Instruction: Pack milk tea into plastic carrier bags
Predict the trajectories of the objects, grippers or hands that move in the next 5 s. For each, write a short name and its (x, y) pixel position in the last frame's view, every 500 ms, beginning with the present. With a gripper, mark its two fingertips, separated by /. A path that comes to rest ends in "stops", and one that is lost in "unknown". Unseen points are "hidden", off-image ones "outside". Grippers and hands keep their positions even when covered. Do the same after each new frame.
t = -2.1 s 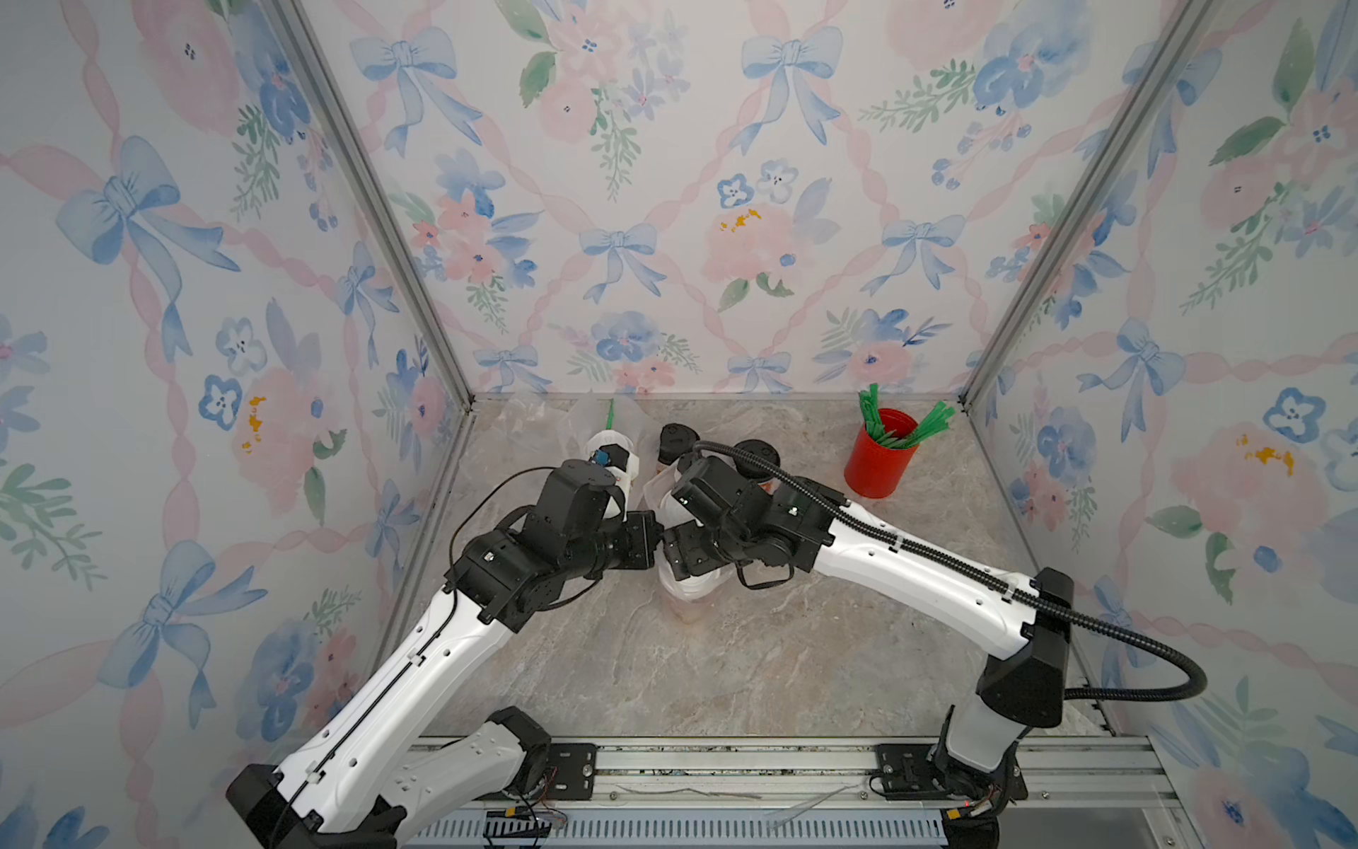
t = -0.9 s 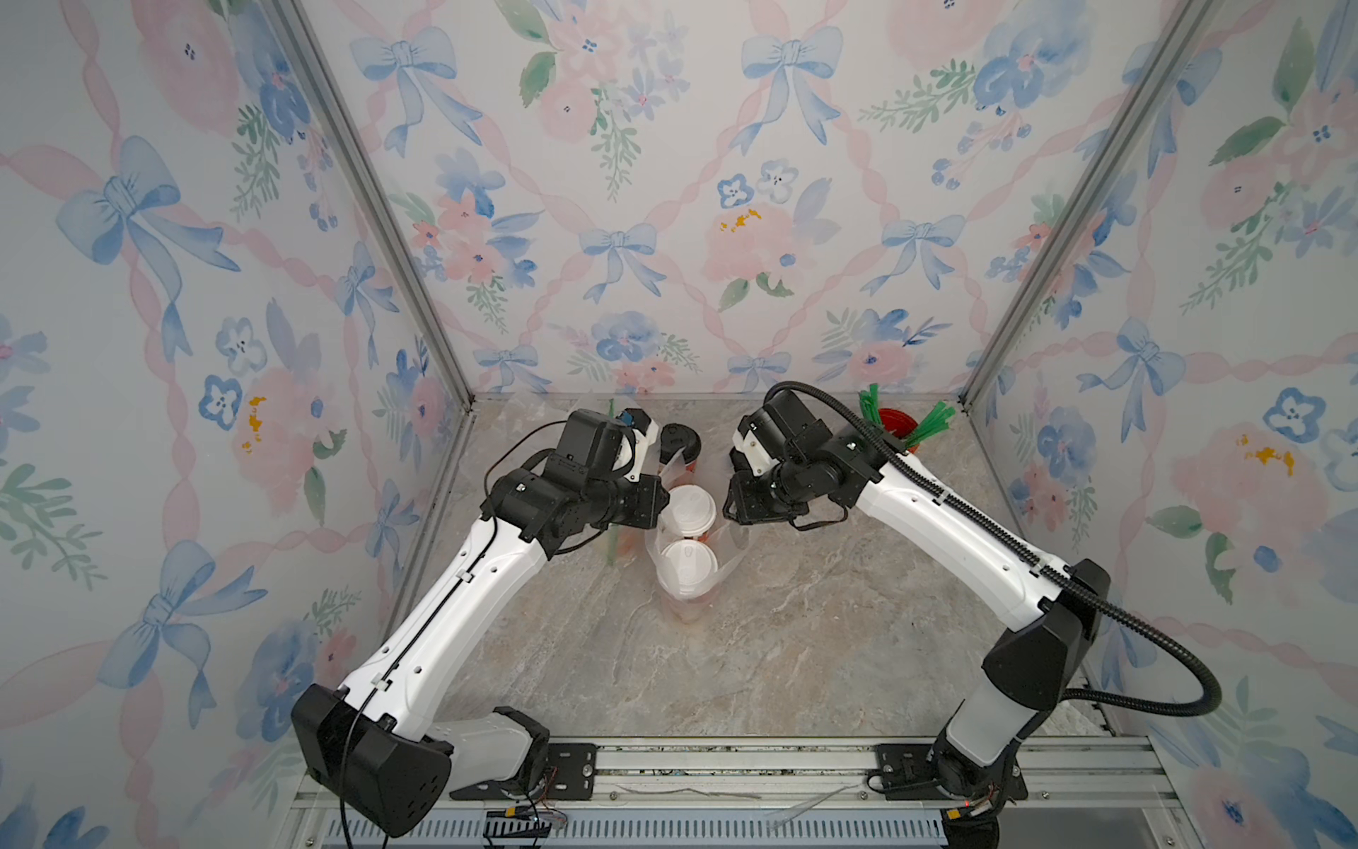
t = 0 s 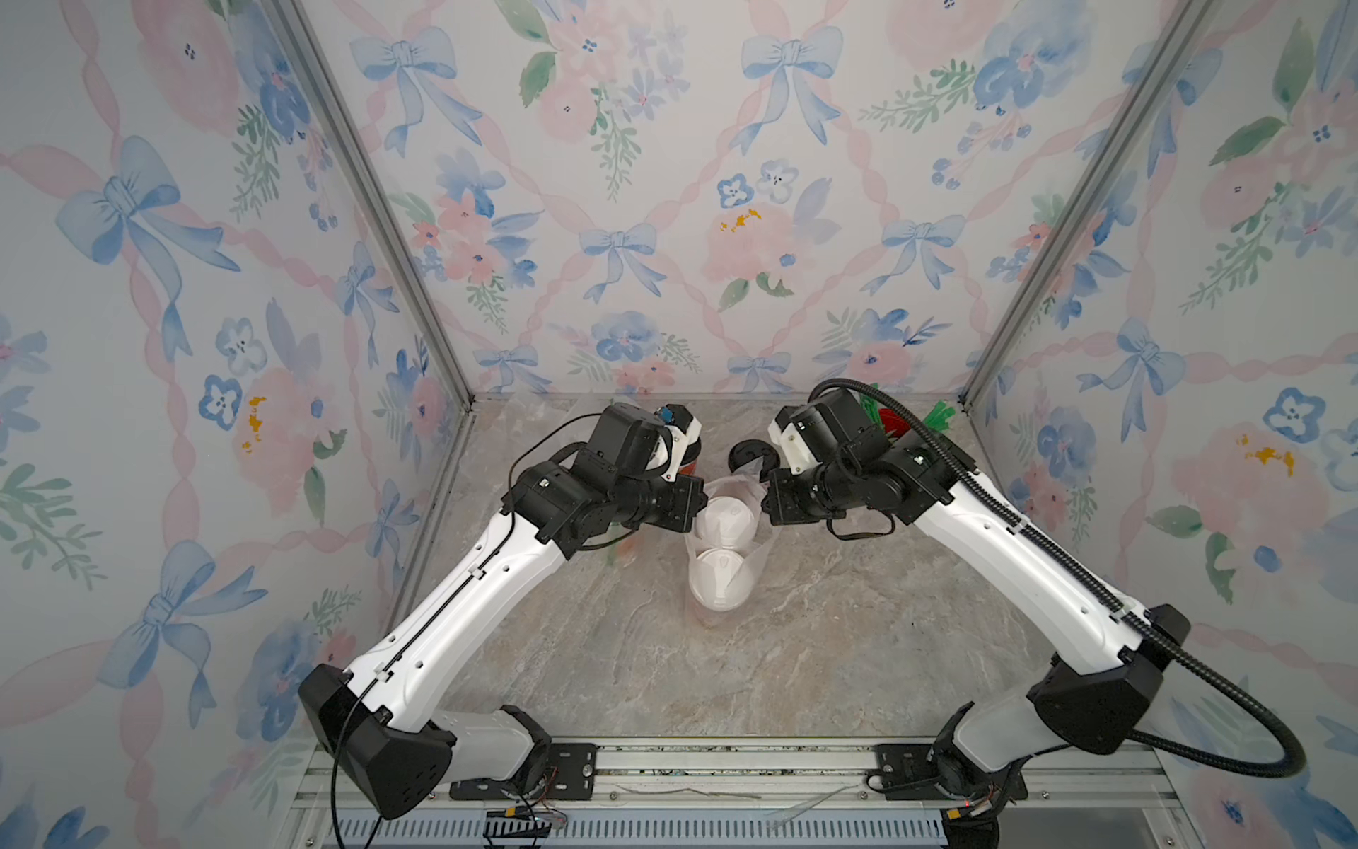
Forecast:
clear plastic carrier bag: (724, 545) (774, 550) stops
white-lidded milk tea cup: (719, 582) (770, 586) stops
white-lidded milk tea cup: (724, 533) (774, 539) stops
robot's left gripper: (707, 502)/(707, 502) (738, 512)/(738, 512) (738, 483)/(764, 490) (754, 483)/(776, 493) (763, 475)/(767, 476) stops
robot's right gripper: (764, 506)/(765, 506) (816, 514)/(817, 514) (833, 489)/(861, 493) (917, 448)/(942, 457) (898, 446)/(913, 450) (886, 439)/(903, 444) (880, 420)/(900, 426) (872, 395)/(892, 401) (882, 379)/(895, 383) stops

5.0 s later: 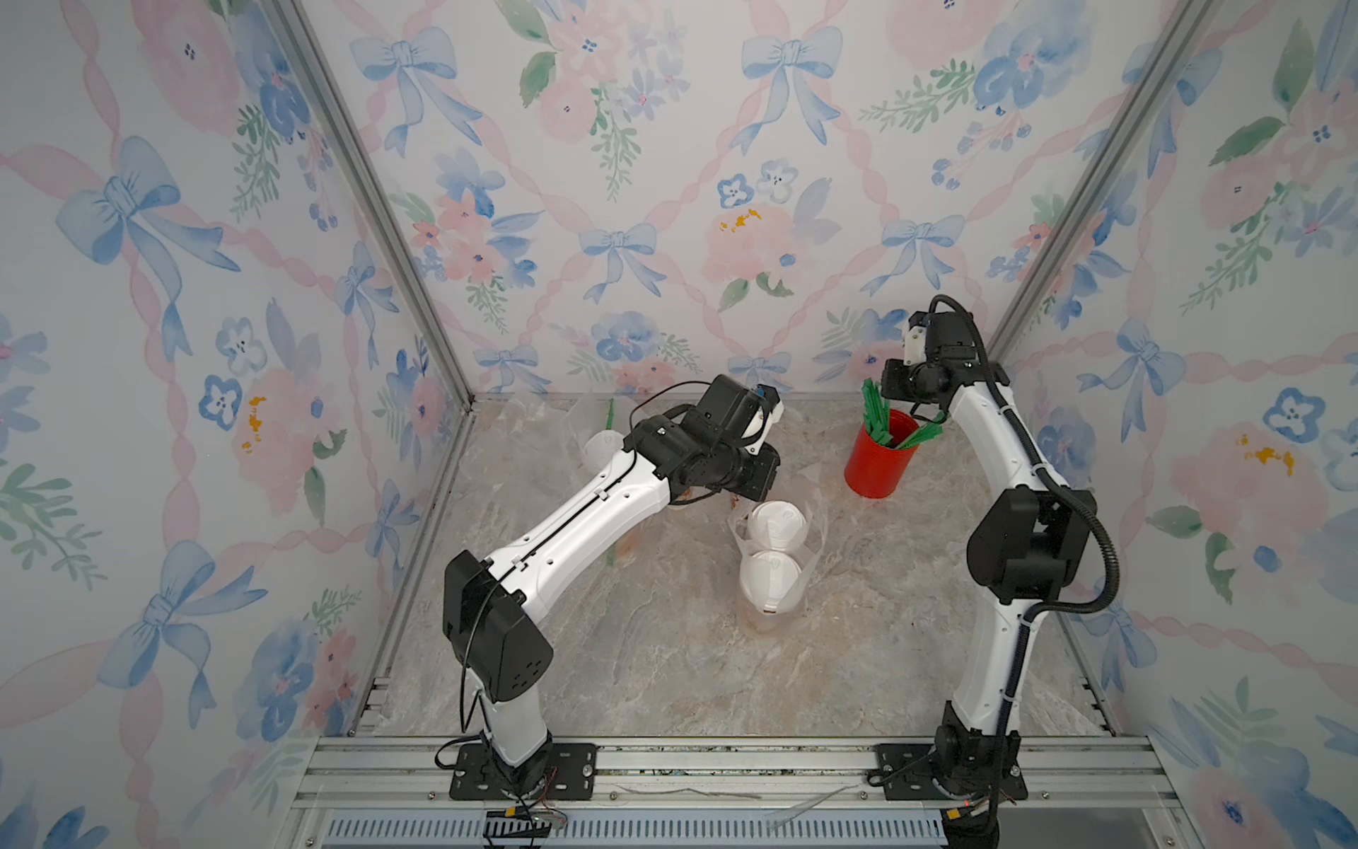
green wrapped straw: (881, 431) (882, 425) (885, 416) (884, 419) (882, 423) (878, 425) (865, 420) (853, 414) (838, 416) (815, 445) (792, 474)
robot's right gripper: (883, 381)/(893, 382) (898, 371)/(901, 372) (946, 310)/(949, 310) (907, 367)/(929, 372) (889, 384)/(908, 388) (887, 380)/(892, 381) (919, 333)/(924, 333) (900, 316)/(905, 315) (856, 360)/(860, 359) (803, 393)/(805, 392) (793, 413)/(794, 413)

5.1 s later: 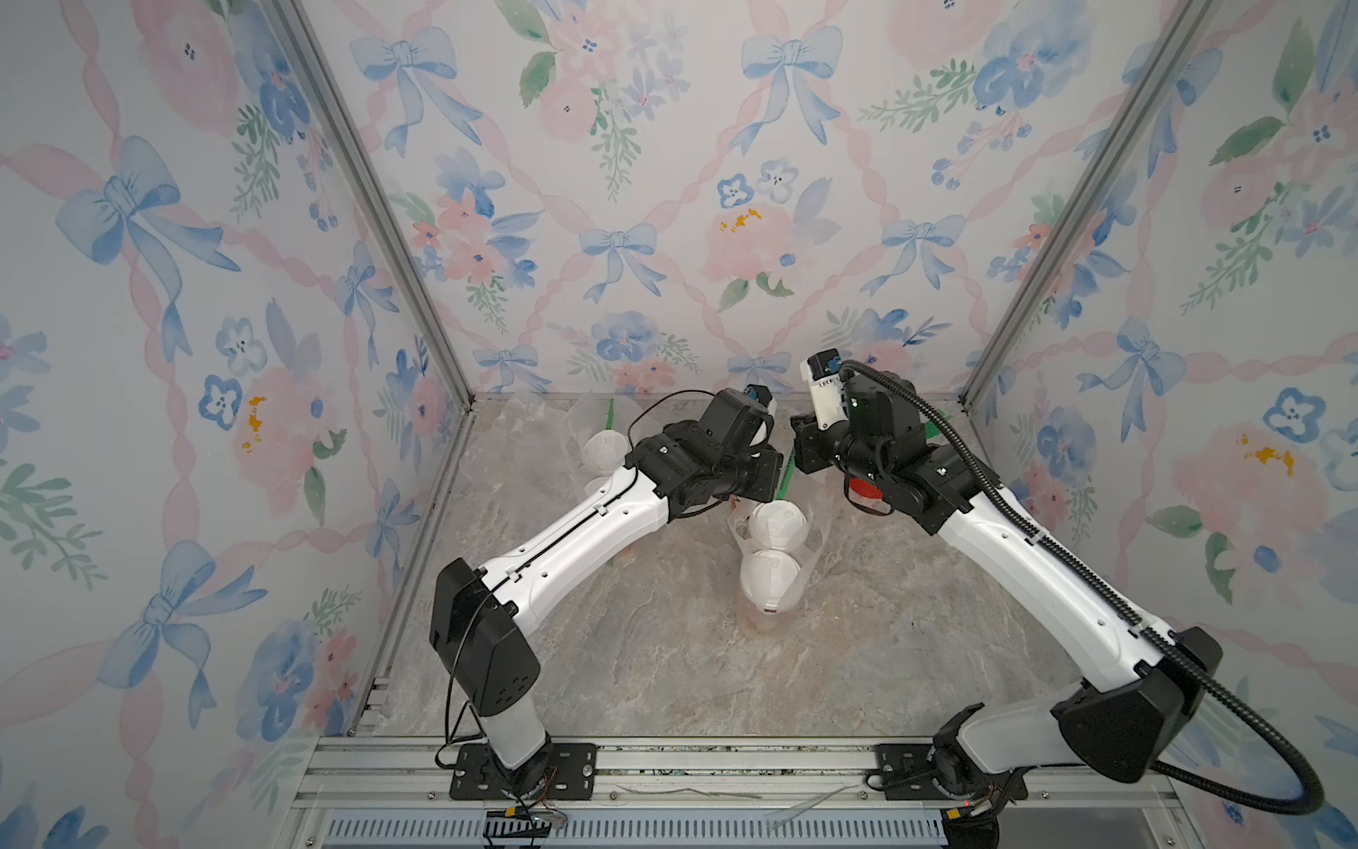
green wrapped straw: (787, 480) (785, 512) stops
robot's left gripper: (772, 472)/(772, 472) (770, 471)/(770, 471) (763, 466)/(770, 468) (752, 472)/(761, 475) stops
robot's right gripper: (793, 420)/(795, 419) (785, 456)/(789, 454) (804, 432)/(827, 428) (908, 418)/(931, 423) (905, 423)/(919, 428) (899, 418)/(923, 425) (904, 412)/(927, 419) (902, 418)/(923, 425) (928, 408)/(948, 417) (913, 423)/(924, 428) (911, 420)/(914, 421)

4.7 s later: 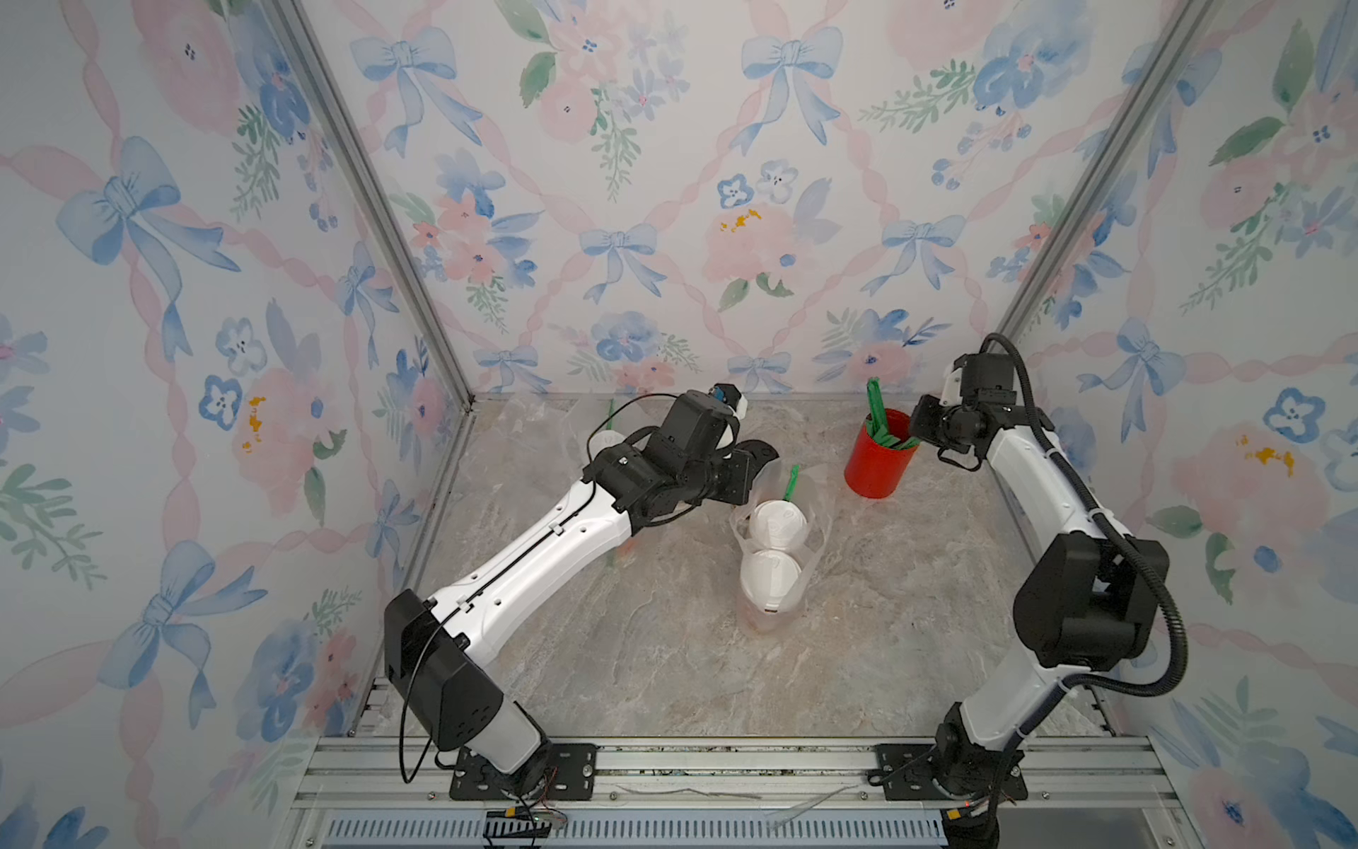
green wrapped straw: (910, 441) (910, 433) (914, 420) (864, 447) (818, 519) (799, 559) (782, 575) (784, 559) (772, 572) (760, 592) (753, 607)
robot's left gripper: (746, 471)/(755, 473) (740, 468)/(751, 470) (732, 484)/(751, 487) (738, 515)/(761, 519) (733, 541)/(749, 544) (748, 553)/(748, 553) (750, 554)/(750, 554) (751, 552)/(751, 552) (752, 551)/(752, 551) (742, 560)/(742, 560) (749, 551)/(749, 551)
robot's right gripper: (911, 422)/(919, 425) (919, 404)/(921, 405) (956, 375)/(958, 376) (908, 393)/(909, 393) (828, 475)/(829, 474) (808, 506)/(810, 505) (779, 526)/(781, 525) (801, 500)/(802, 499) (772, 524)/(773, 523) (736, 576)/(742, 569) (752, 566)/(771, 547)

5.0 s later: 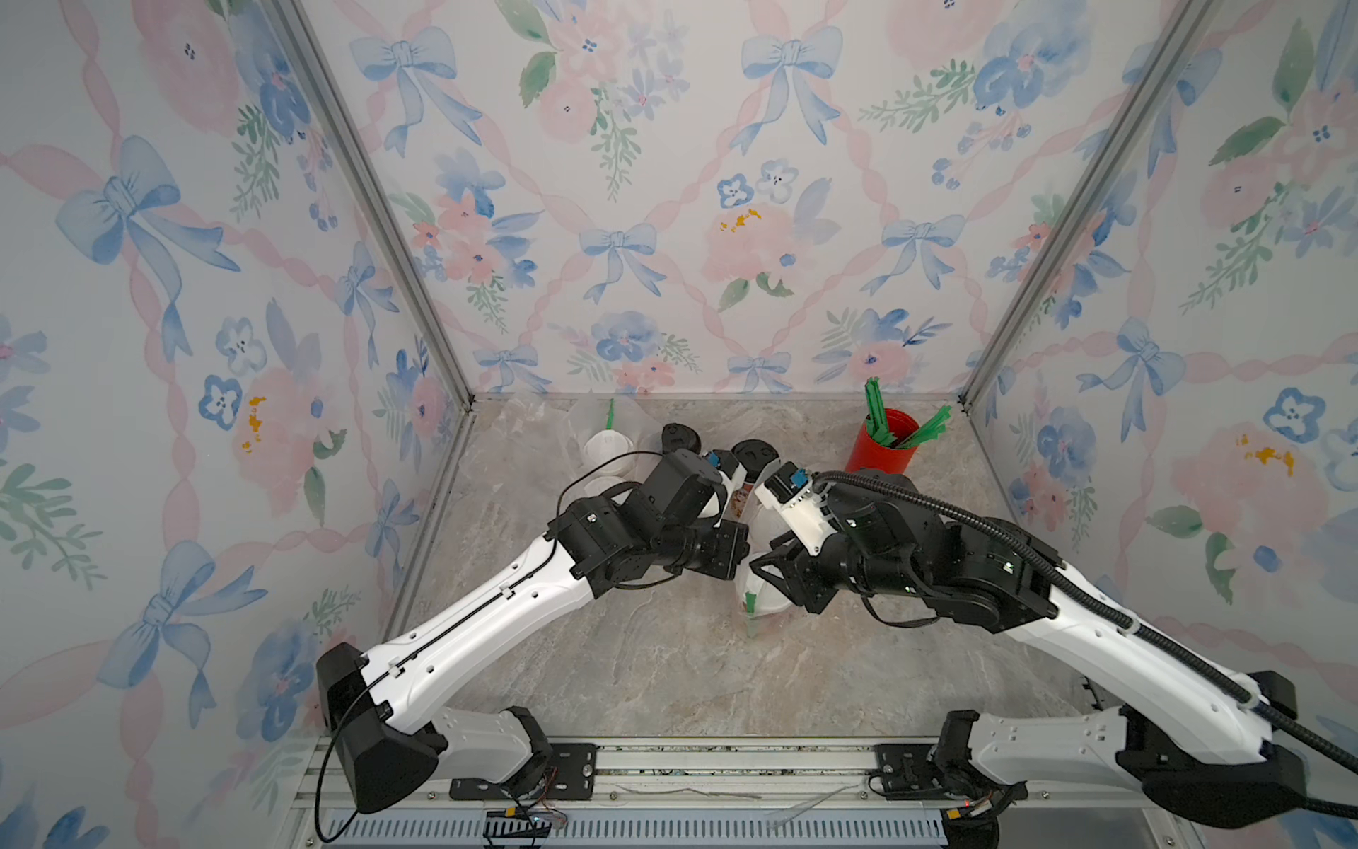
clear plastic carrier bag: (774, 550) (774, 550) (774, 551) (773, 551) (785, 540) (817, 509) (818, 464) (808, 438) (801, 429) stops
white-lidded milk tea cup: (766, 588) (766, 588) (766, 588) (766, 588) (779, 574) (811, 538) (813, 490) (806, 459) (800, 447) stops
white-lidded milk tea cup: (774, 539) (774, 539) (774, 539) (774, 539) (787, 526) (817, 495) (817, 449) (803, 422) (794, 410) stops
green wrapped straw: hidden (781, 512) (781, 512) (781, 512) (792, 498) (819, 465) (817, 425) (805, 399) (797, 385) stops
green wrapped straw: (753, 607) (753, 607) (753, 607) (753, 607) (769, 593) (808, 559) (816, 510) (816, 477) (806, 458) (798, 450) (798, 450)
robot's left gripper: (749, 551)/(749, 551) (736, 531)/(753, 535) (724, 492)/(756, 501) (747, 506)/(769, 515) (780, 497)/(780, 497) (809, 461)/(809, 461) (807, 405)/(807, 405) (799, 383)/(799, 383) (784, 365)/(784, 365) (773, 362)/(783, 362) (709, 320)/(728, 319)
robot's right gripper: (752, 566)/(771, 547) (801, 512)/(829, 504) (804, 518)/(848, 519) (787, 531)/(815, 532) (827, 522)/(828, 522) (873, 476)/(875, 476) (867, 416)/(868, 417) (850, 380)/(851, 381) (846, 373)/(847, 374) (839, 358)/(856, 363) (855, 336)/(881, 344)

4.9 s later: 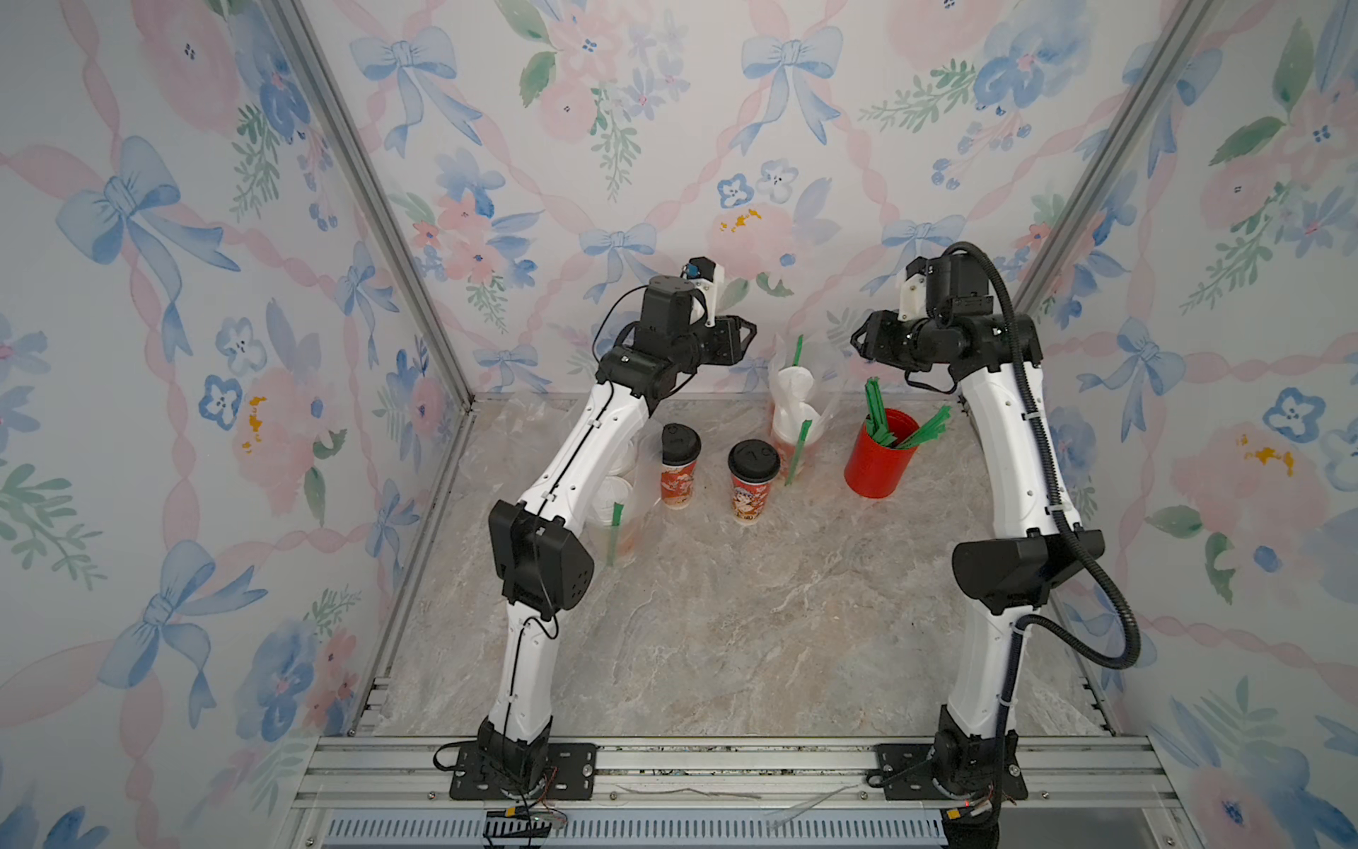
clear plastic carrier bag: (524, 452) (524, 452) (524, 452) (525, 451) (529, 444) (530, 426) (520, 361) (594, 323) (631, 333) (652, 341) (648, 348)
robot's left gripper: (739, 330)/(756, 329) (563, 368)/(581, 362) (559, 456)/(579, 451) (551, 459)/(579, 453) (564, 464)/(565, 464) (517, 436)/(517, 436) (502, 364)/(502, 364) (581, 334)/(581, 334) (643, 357)/(643, 357) stops
robot's right gripper: (851, 339)/(876, 347) (852, 353)/(879, 359) (851, 375)/(880, 381) (847, 385)/(875, 392) (844, 388)/(873, 393) (830, 394)/(859, 398) (785, 413)/(815, 411) (716, 419)/(743, 411) (736, 413)/(753, 407) (706, 418)/(717, 415) (688, 413)/(696, 411)

